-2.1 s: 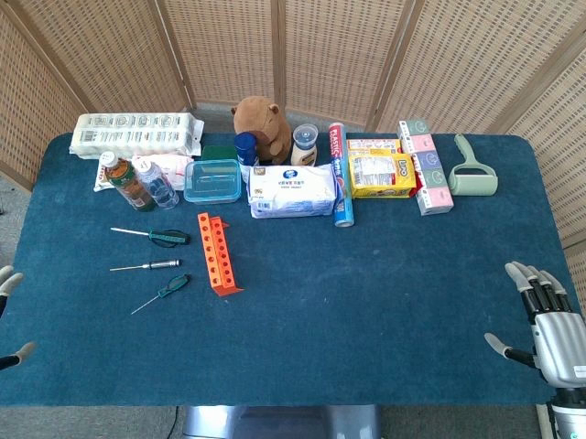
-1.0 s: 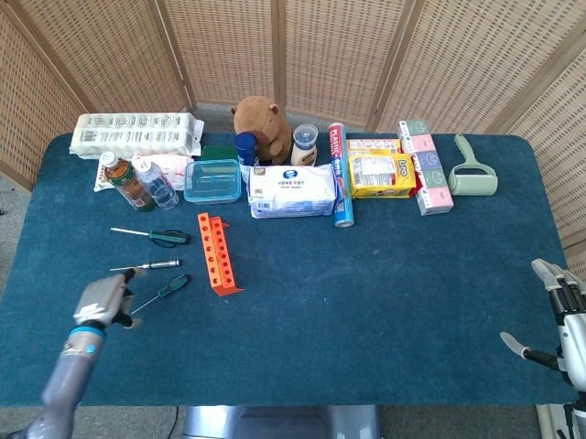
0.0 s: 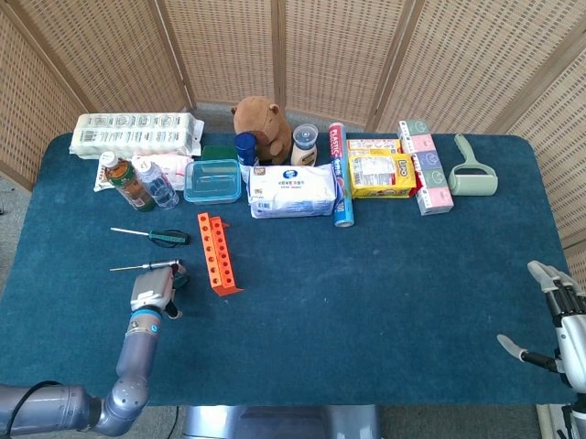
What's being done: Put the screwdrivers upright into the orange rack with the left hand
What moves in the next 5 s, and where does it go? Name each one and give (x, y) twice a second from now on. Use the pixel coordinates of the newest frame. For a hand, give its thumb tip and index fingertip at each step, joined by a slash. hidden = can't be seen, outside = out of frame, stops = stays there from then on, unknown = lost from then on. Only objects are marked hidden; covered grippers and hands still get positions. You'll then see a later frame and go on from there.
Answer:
green-handled screwdriver: (161, 293) (160, 291) (160, 291) (160, 291) (160, 290) (159, 288) (158, 286) (147, 280) (136, 269) (145, 271) (167, 290)
left robot hand: (180, 314)/(185, 271) (182, 316)/(189, 272) (182, 307)/(189, 272) (181, 302)/(187, 273) (179, 300)/(185, 276) (178, 297)/(184, 280) (176, 296)/(182, 281) (159, 292)/(169, 274) (141, 290)/(154, 261) (139, 298)/(159, 263) (148, 318)/(174, 283)
right robot hand: (498, 336)/(528, 263) (499, 335)/(530, 262) (498, 334)/(530, 262) (498, 334)/(529, 262) (497, 336)/(528, 263) (496, 338)/(527, 264) (500, 338)/(534, 263) (496, 338)/(527, 264) (490, 339)/(518, 265) (485, 341)/(511, 267) (485, 341)/(510, 266)

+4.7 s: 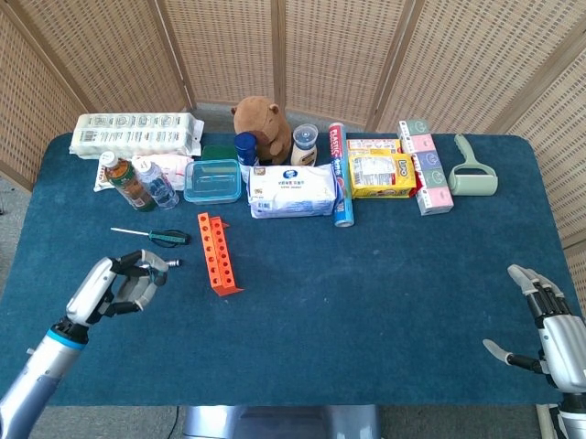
green-handled screwdriver: (154, 275) (176, 299) (190, 282) (198, 273) (201, 271) (202, 272) (206, 273) (213, 275) stops
left robot hand: (143, 304)/(167, 269) (151, 327)/(179, 293) (165, 307)/(191, 272) (174, 296)/(197, 261) (177, 293)/(200, 259) (180, 293)/(203, 260) (187, 293)/(209, 262) (197, 294)/(218, 263) (201, 295)/(220, 265) (200, 296)/(219, 253) (180, 290)/(196, 233)
right robot hand: (483, 341)/(509, 267) (485, 340)/(510, 266) (489, 339)/(515, 265) (490, 338)/(517, 265) (490, 338)/(518, 265) (491, 338)/(520, 265) stops

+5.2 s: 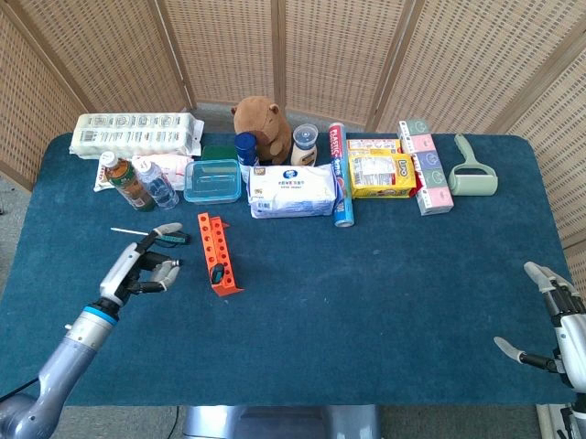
left robot hand: (167, 285)/(181, 226) (147, 282)/(156, 238) (158, 284)/(164, 252) (165, 284)/(170, 256) (167, 284)/(171, 258) (168, 285)/(171, 260) (167, 284)/(171, 267) (166, 285)/(171, 269) (160, 284)/(166, 265) (147, 280)/(156, 257) (140, 278)/(152, 252)

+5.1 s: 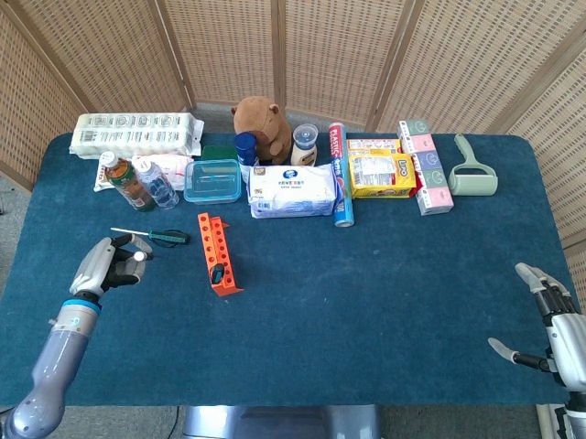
black and silver screwdriver: (143, 256) (160, 262) (173, 260) (186, 256) (191, 252) (194, 252) stops
left robot hand: (139, 278)/(152, 252) (145, 285)/(162, 256) (153, 282)/(174, 253) (165, 276)/(187, 248) (172, 271)/(192, 243) (176, 271)/(195, 244) stops

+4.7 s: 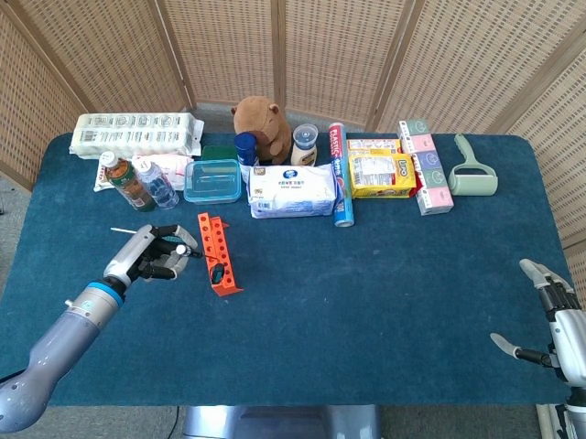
left robot hand: (177, 273)/(197, 246) (177, 273)/(196, 246) (174, 273)/(194, 246) (174, 273)/(194, 247) (175, 273)/(195, 247) (179, 273)/(196, 248) (182, 273)/(199, 249) (185, 272)/(200, 249) (186, 272)/(201, 244) (188, 271)/(203, 238) (190, 268)/(207, 232)

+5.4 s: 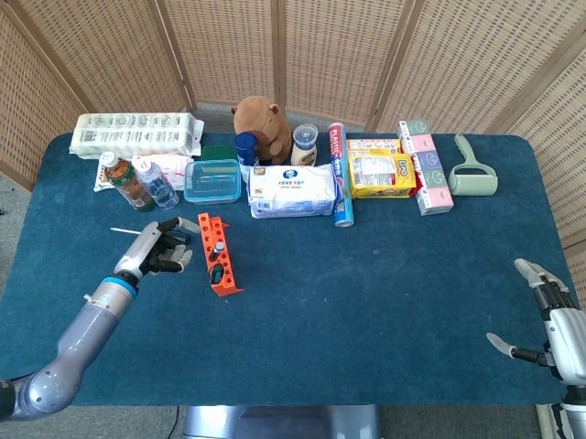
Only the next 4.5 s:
left robot hand: (183, 266)/(200, 230) (195, 264)/(206, 226) (205, 264)/(213, 232) (220, 265)/(220, 239) (248, 263)/(231, 242) (265, 261)/(236, 243) (260, 260)/(229, 245) (254, 258)/(218, 248) (265, 259)/(229, 249) (275, 261)/(240, 252)

